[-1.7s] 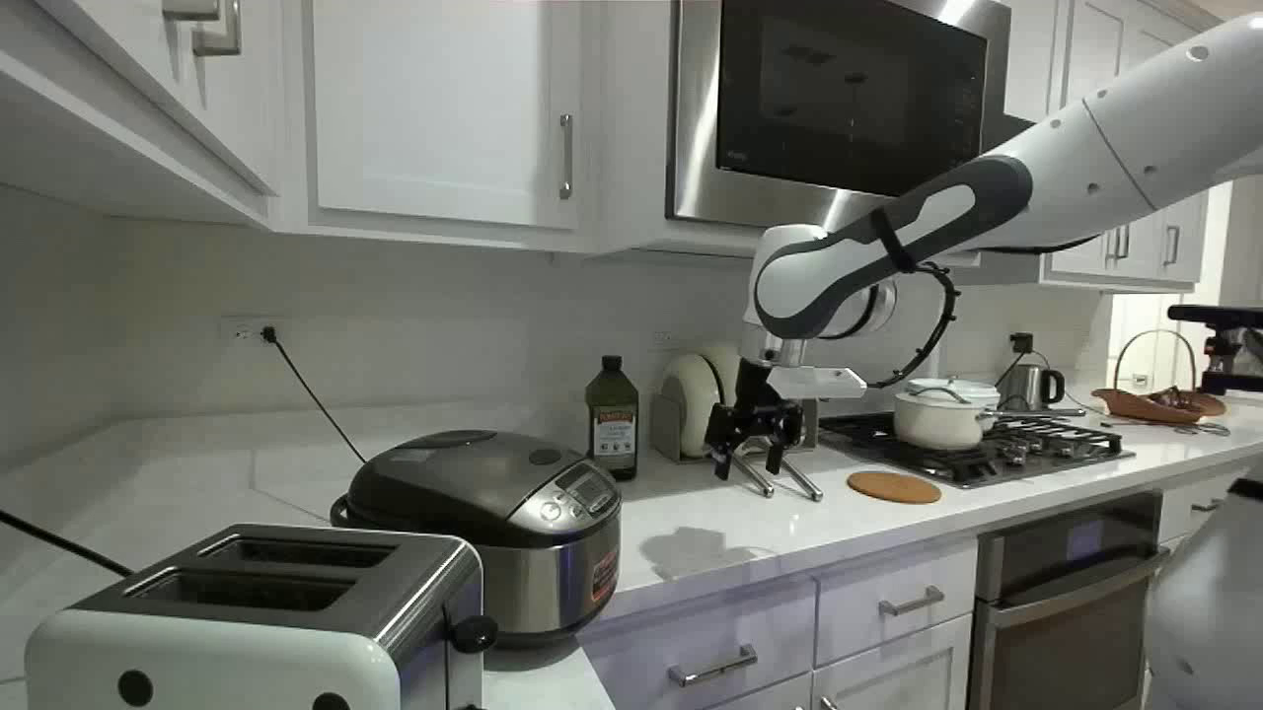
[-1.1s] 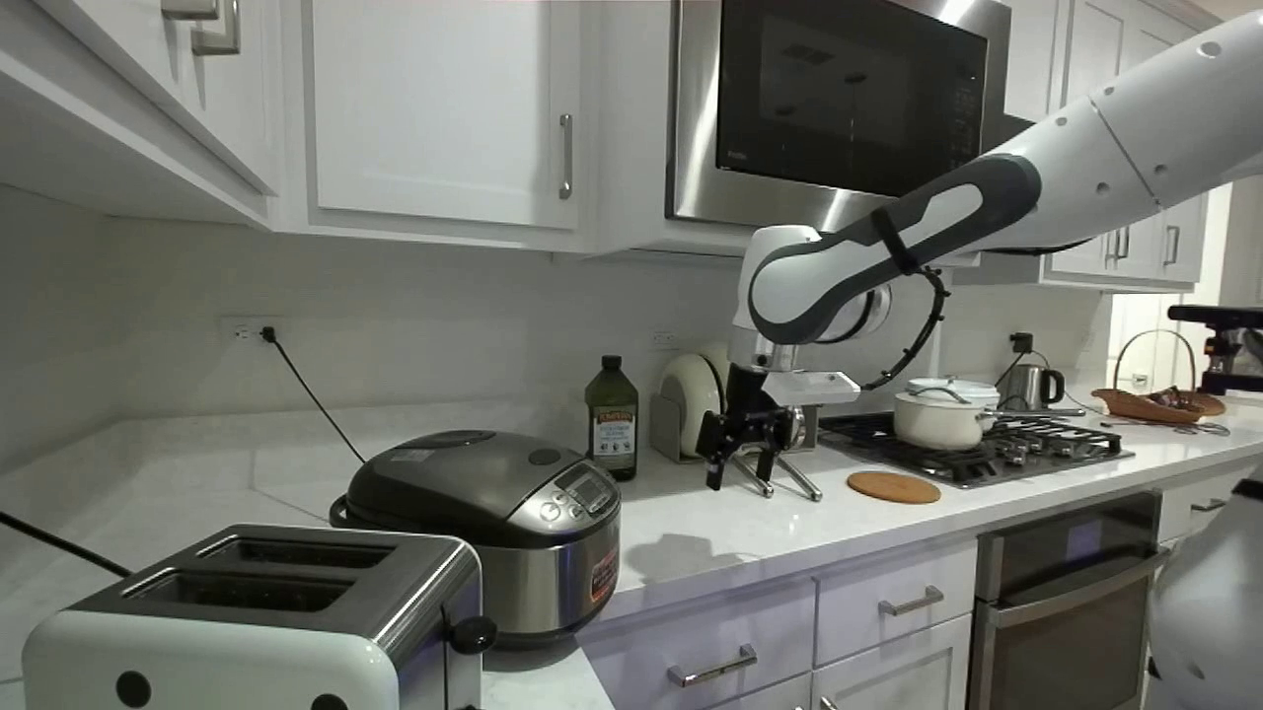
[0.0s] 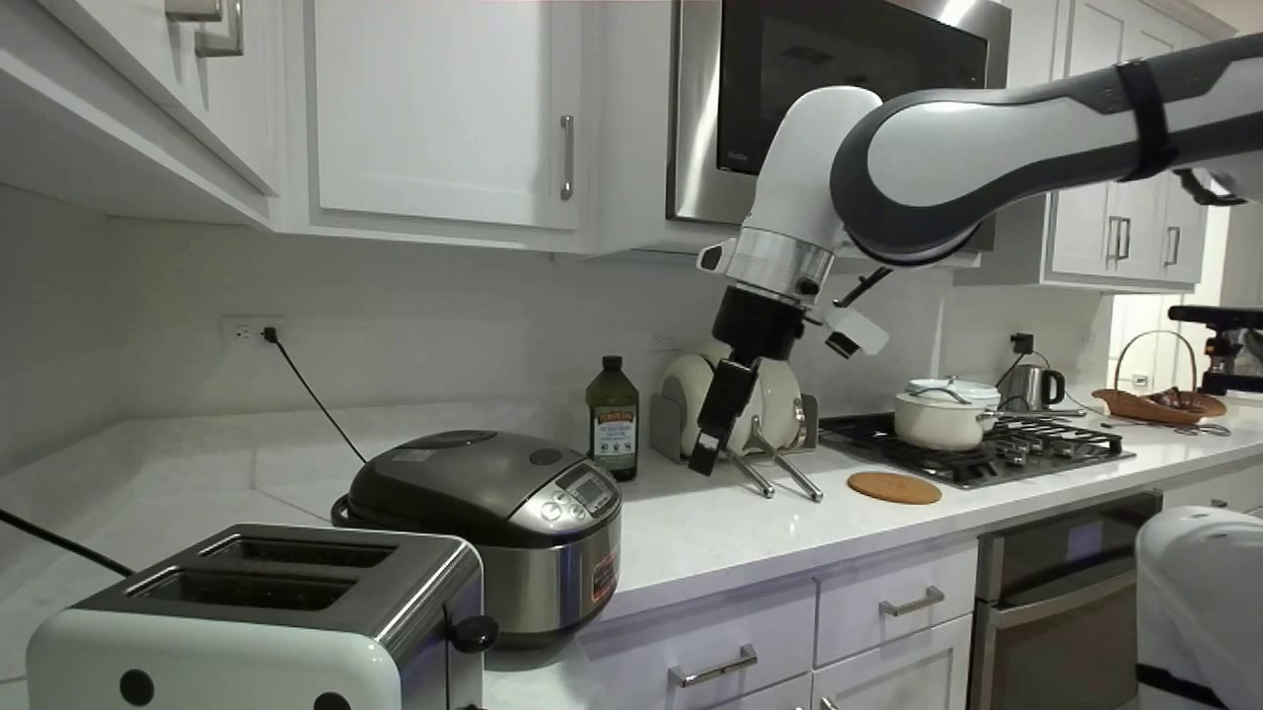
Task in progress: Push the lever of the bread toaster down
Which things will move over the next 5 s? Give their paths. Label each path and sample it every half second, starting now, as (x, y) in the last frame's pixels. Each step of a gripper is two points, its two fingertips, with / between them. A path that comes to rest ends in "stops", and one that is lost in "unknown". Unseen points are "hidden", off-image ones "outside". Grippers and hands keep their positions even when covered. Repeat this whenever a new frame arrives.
gripper: (712, 446)/(698, 469) (680, 467)/(675, 490) (633, 495)/(631, 503) (556, 541)/(556, 542) (485, 574)/(485, 574) (455, 585)/(454, 586) (456, 584)/(455, 585) (475, 605)/(475, 605) (494, 637)/(493, 638) (491, 617)/(491, 617) (490, 589)/(490, 589)

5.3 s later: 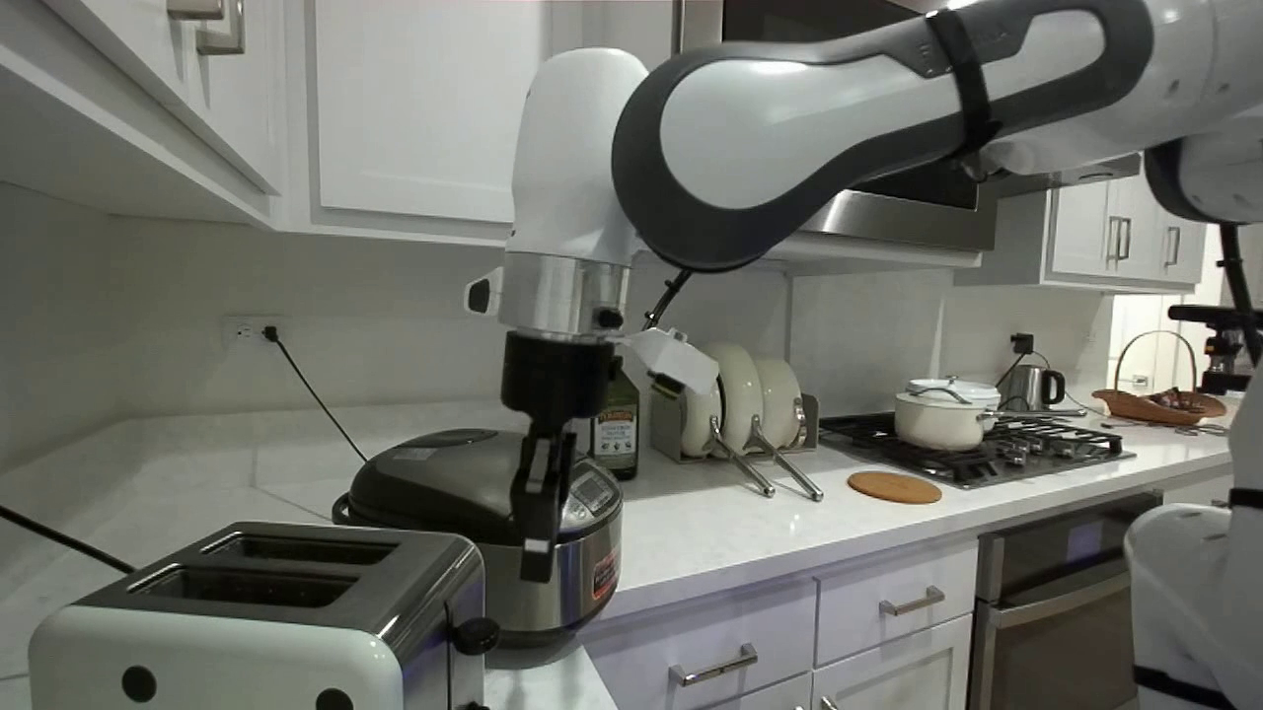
black toaster lever knob: (476, 637) (476, 638) (476, 638) (474, 638) (446, 623) (453, 621) (467, 621) stops
gripper: (534, 576)/(534, 576) (617, 567)/(617, 568) (616, 608)/(616, 609) (471, 668)/(471, 669) (420, 689)/(420, 690) (407, 671)/(406, 672) (487, 657)/(487, 658) (515, 604)/(515, 604) (506, 588)/(506, 588) (486, 586)/(486, 587) (480, 609)/(480, 610)

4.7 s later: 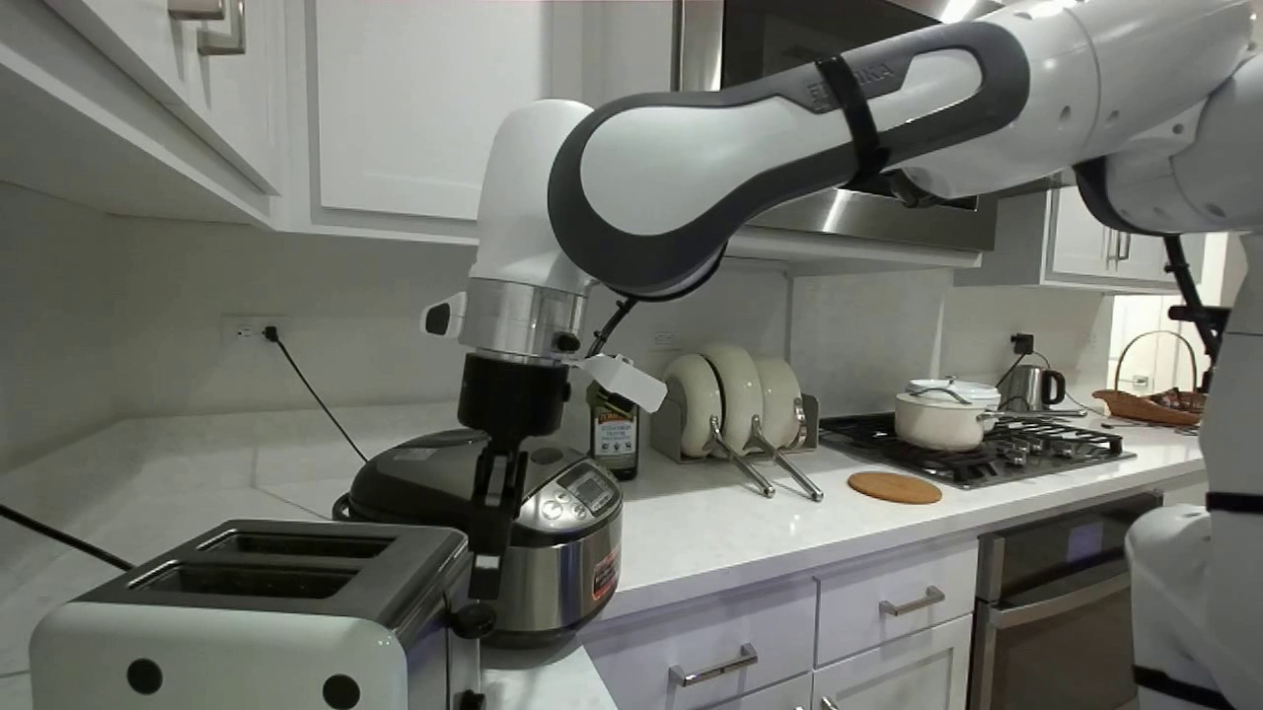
black toaster lever knob: (474, 621) (471, 633) (471, 641) (472, 658) (472, 683) (474, 702) stops
gripper: (482, 594)/(482, 594) (478, 622)/(478, 622) (474, 636)/(474, 637) (474, 650)/(474, 650) (475, 681)/(475, 682) (476, 701)/(476, 702) (475, 703)/(475, 704) outside (469, 697)/(469, 698) (482, 595)/(482, 596) (552, 511)/(553, 526)

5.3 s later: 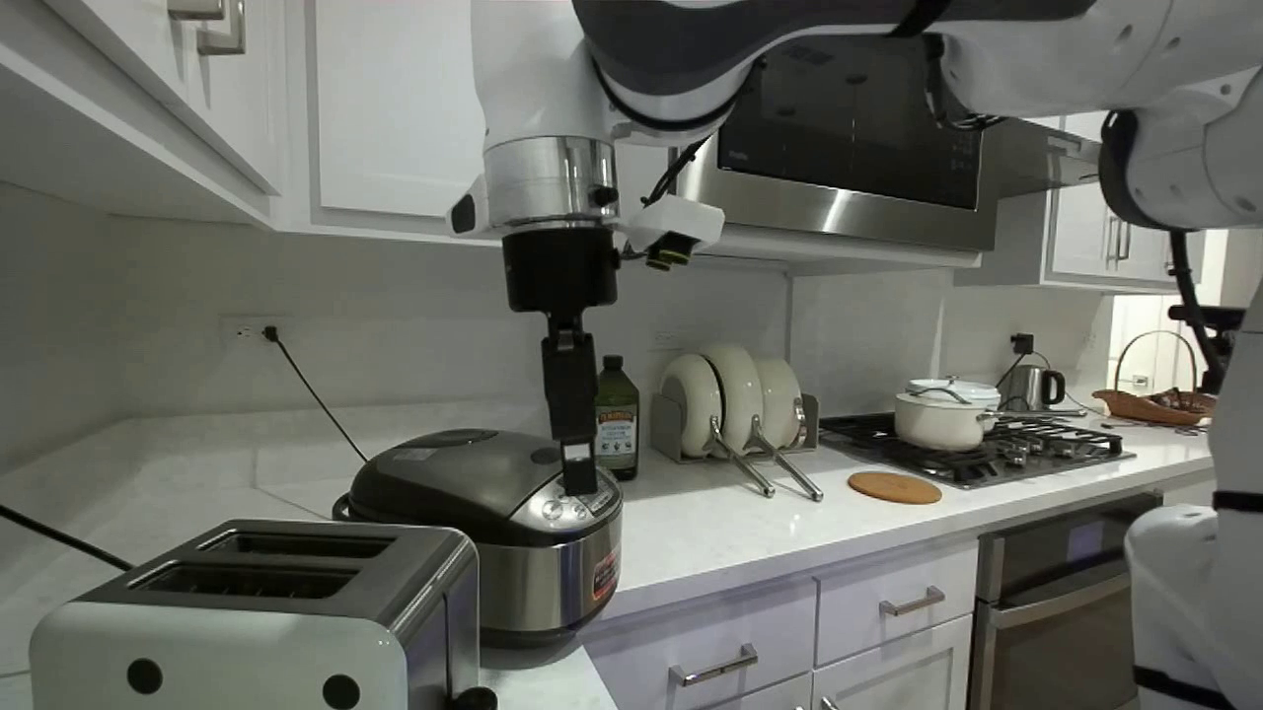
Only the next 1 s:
gripper: (575, 470)/(577, 494) (595, 410)/(583, 432) (607, 405)/(582, 425)

